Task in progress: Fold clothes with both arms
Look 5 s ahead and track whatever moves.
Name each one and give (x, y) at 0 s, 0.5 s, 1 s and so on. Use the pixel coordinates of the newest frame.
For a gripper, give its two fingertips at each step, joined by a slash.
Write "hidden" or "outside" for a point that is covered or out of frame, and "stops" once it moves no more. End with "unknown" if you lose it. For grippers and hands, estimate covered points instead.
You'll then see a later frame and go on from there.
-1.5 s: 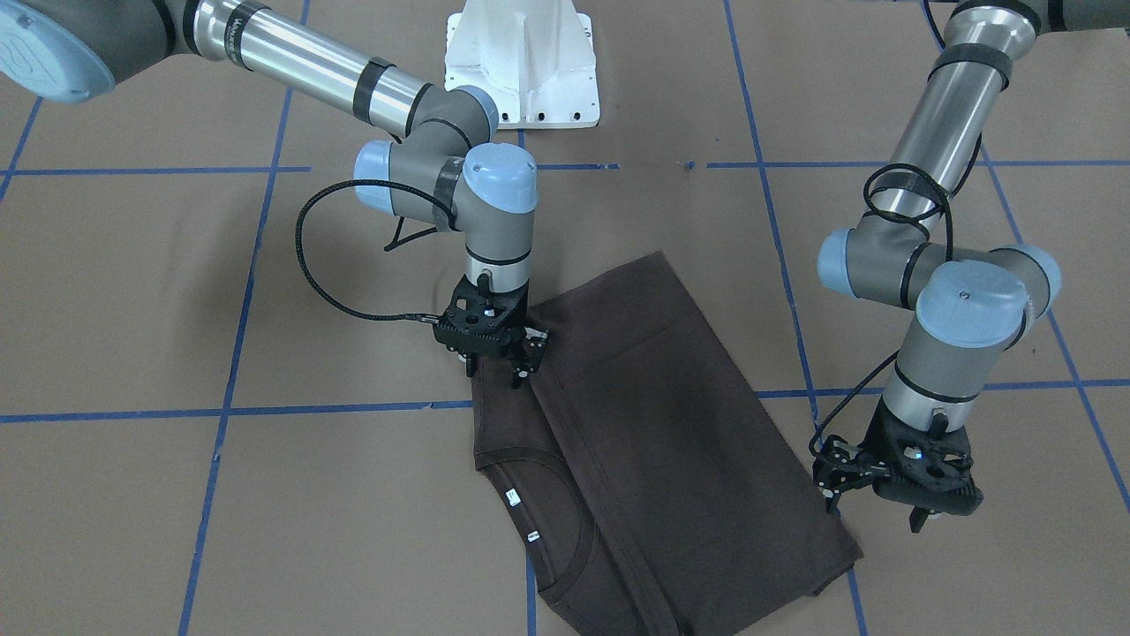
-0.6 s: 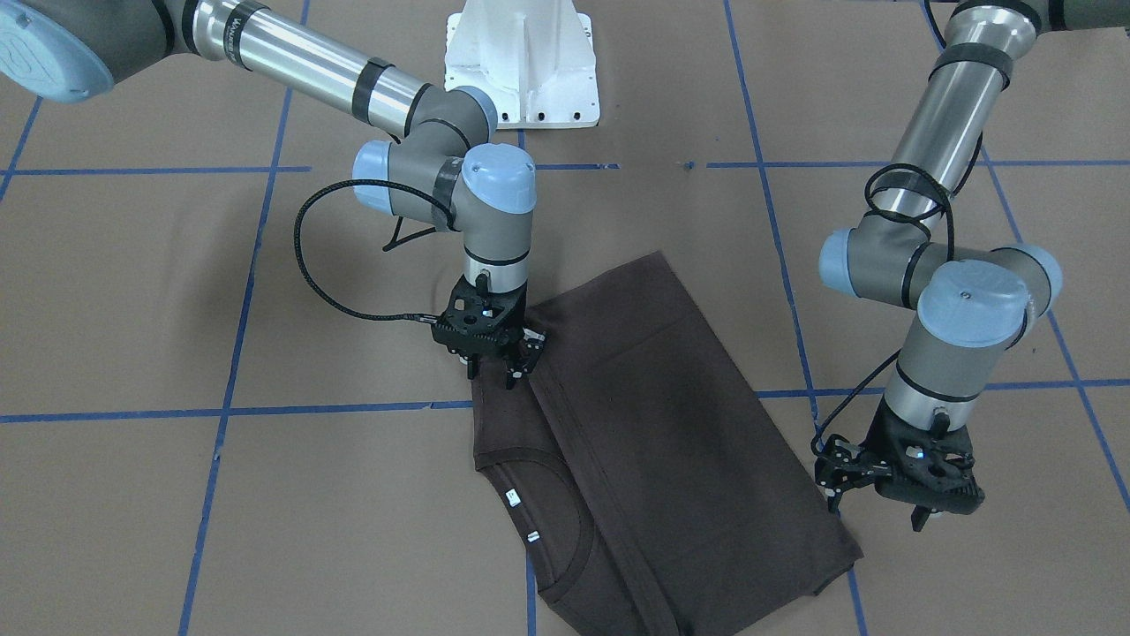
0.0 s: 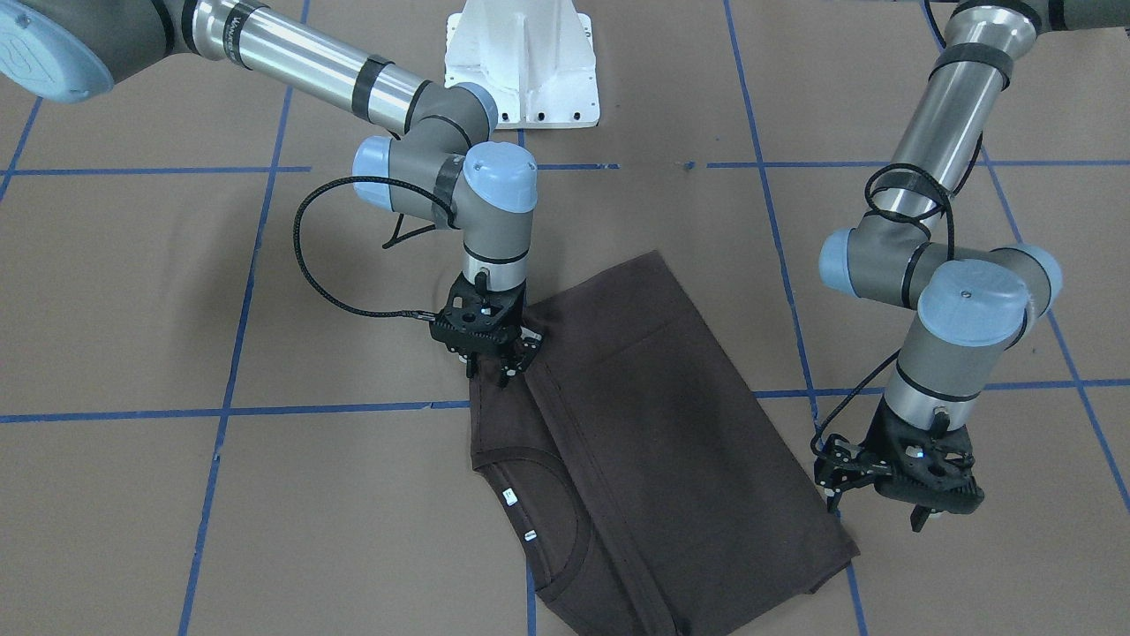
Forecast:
dark brown T-shirt: (652, 454) (632, 446) (613, 437) (592, 424) (564, 392) (536, 360) (521, 343) stops
robot's left gripper: (910, 524)/(833, 506) (911, 523)/(834, 506) (910, 523)/(833, 506) (864, 500)/(791, 482) (810, 460)/(742, 442) (797, 452)/(730, 434) (774, 431)/(709, 414) (777, 426)/(712, 409) (778, 425)/(713, 408) (783, 424)/(719, 407) (775, 416)/(712, 401)
robot's right gripper: (504, 383)/(473, 374) (495, 383)/(475, 377) (486, 378)/(485, 377) (455, 324)/(454, 324) (439, 260)/(438, 260) (428, 228)/(420, 227) (445, 189)/(391, 186) (466, 181)/(414, 181) (468, 183)/(429, 184) (458, 187)/(455, 187) (453, 192)/(452, 192)

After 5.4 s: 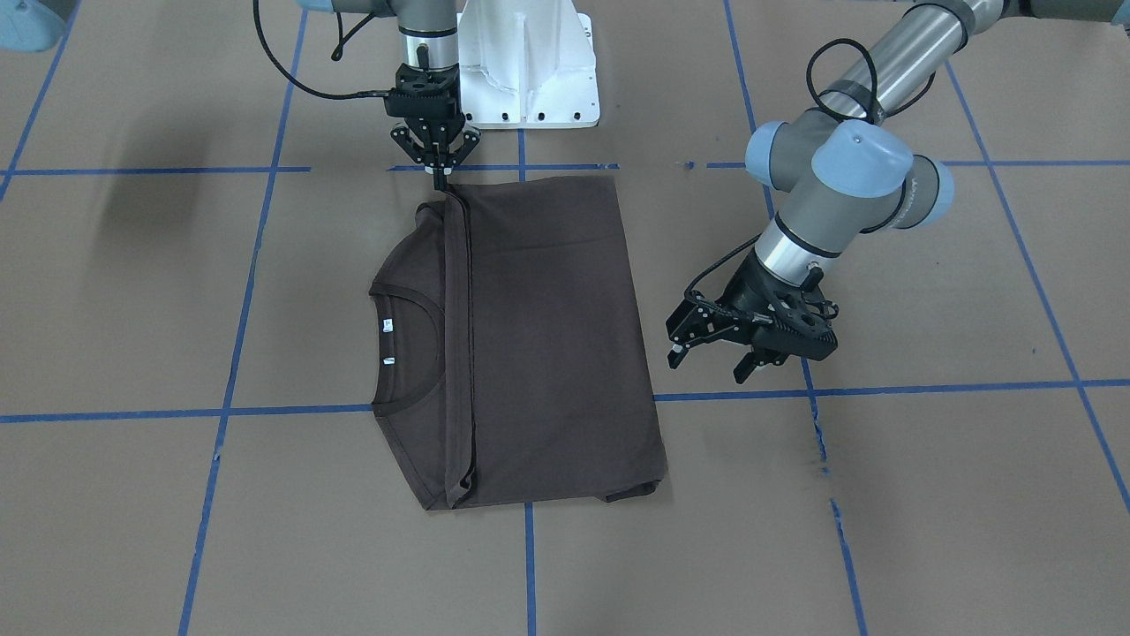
robot's left gripper: (735, 380)/(675, 367) (726, 369)/(666, 355) (719, 362)/(660, 349) (687, 267)/(636, 253) (637, 192)/(603, 192) (610, 181)/(589, 183) (613, 180)/(588, 183) (611, 180)/(587, 183) (597, 182)/(596, 182) (592, 179)/(591, 179) (586, 177)/(586, 177)
robot's right gripper: (443, 189)/(442, 189) (430, 178)/(429, 178) (450, 163)/(415, 160) (449, 155)/(398, 155) (445, 159)/(394, 159) (445, 160)/(394, 160) (446, 159)/(394, 160) (446, 159)/(395, 160) (445, 160)/(394, 161) (447, 174)/(398, 172) (450, 208)/(408, 200)

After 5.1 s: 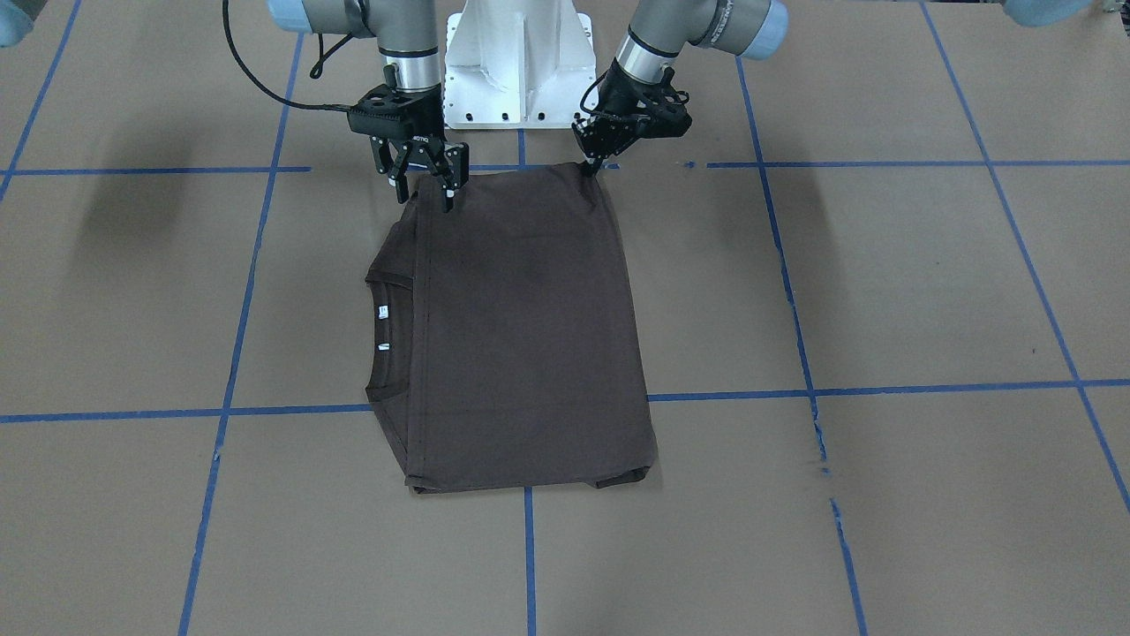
dark brown T-shirt: (514, 334) (514, 334) (514, 334) (513, 333) (513, 331) (513, 326) (516, 310) (516, 296) (517, 282) (517, 289) (516, 306)
robot's left gripper: (586, 176)/(586, 176) (585, 176)/(585, 176) (586, 176)/(586, 176) (586, 176)/(586, 176) (586, 176)/(585, 176) (585, 175)/(585, 175) (586, 121)/(585, 121) (603, 67)/(602, 67) (611, 155)/(610, 155) (644, 259)/(643, 260) (653, 331)/(651, 331)
robot's right gripper: (447, 212)/(406, 203) (441, 219)/(399, 209) (442, 219)/(401, 209) (438, 218)/(409, 211) (433, 216)/(417, 212) (428, 213)/(426, 212) (426, 176)/(424, 176) (409, 120)/(407, 120) (422, 184)/(419, 183) (433, 280)/(431, 279) (444, 331)/(441, 330)

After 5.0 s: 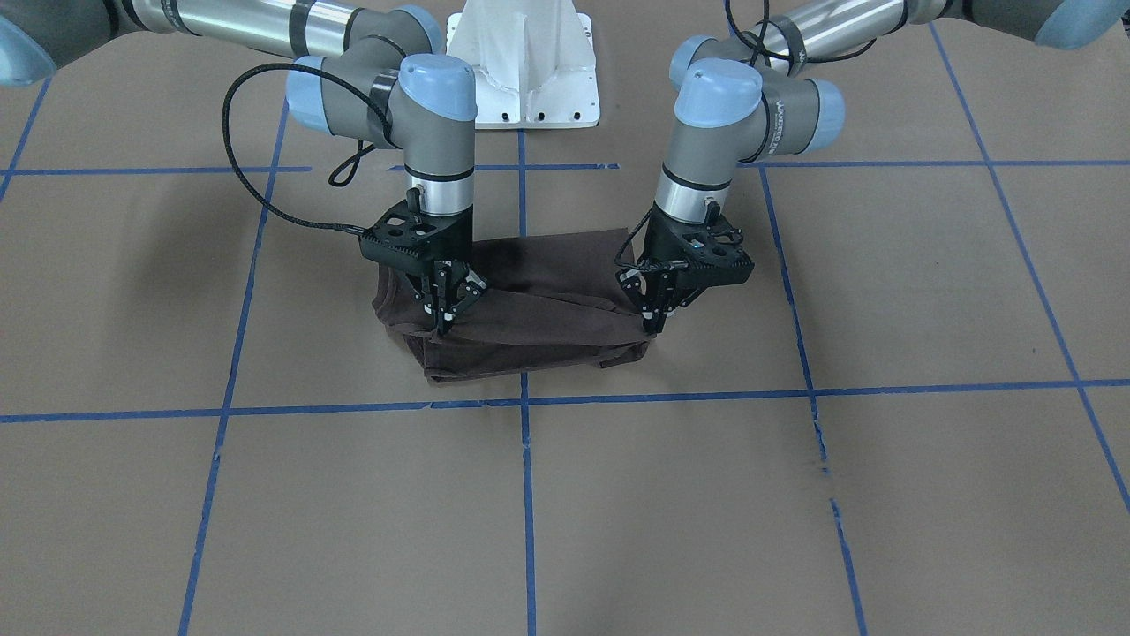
robot's left gripper: (653, 330)/(651, 330) (670, 315)/(621, 314) (679, 309)/(619, 306) (668, 302)/(609, 301) (652, 295)/(596, 293) (659, 335)/(600, 338) (716, 411)/(654, 422) (773, 453)/(703, 454) (795, 460)/(724, 453) (799, 457)/(728, 451) (806, 449)/(735, 443)
robot's right gripper: (444, 330)/(441, 329) (476, 323)/(436, 312) (503, 296)/(443, 288) (489, 313)/(425, 309) (486, 315)/(420, 311) (484, 315)/(418, 311) (482, 309)/(416, 306) (505, 291)/(441, 289) (532, 305)/(470, 300) (548, 315)/(492, 313) (543, 319)/(491, 321)

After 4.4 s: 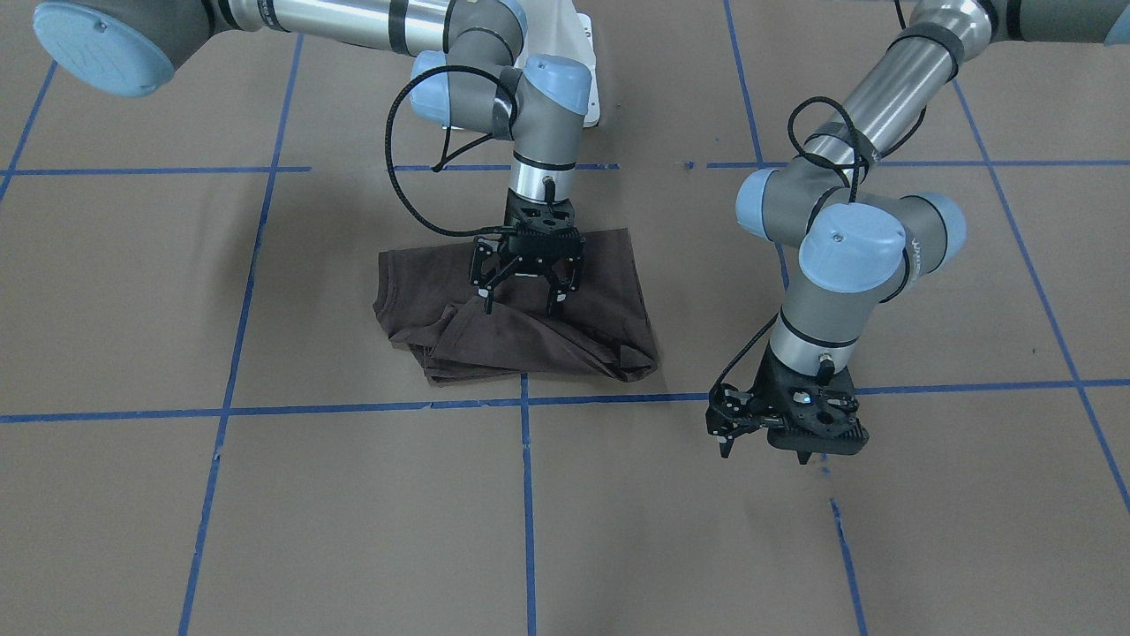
robot's left gripper: (798, 458)/(727, 452) (805, 449)/(735, 443) (806, 447)/(736, 442) (808, 446)/(739, 442) (812, 441)/(743, 439) (797, 429)/(728, 424) (821, 363)/(751, 348) (1017, 315)/(933, 292) outside outside outside
robot's right gripper: (548, 315)/(491, 312) (546, 318)/(492, 319) (518, 336)/(492, 338) (482, 378)/(471, 379) (501, 415)/(449, 420) (511, 405)/(440, 419) (352, 407)/(271, 421) (73, 339)/outside outside outside outside

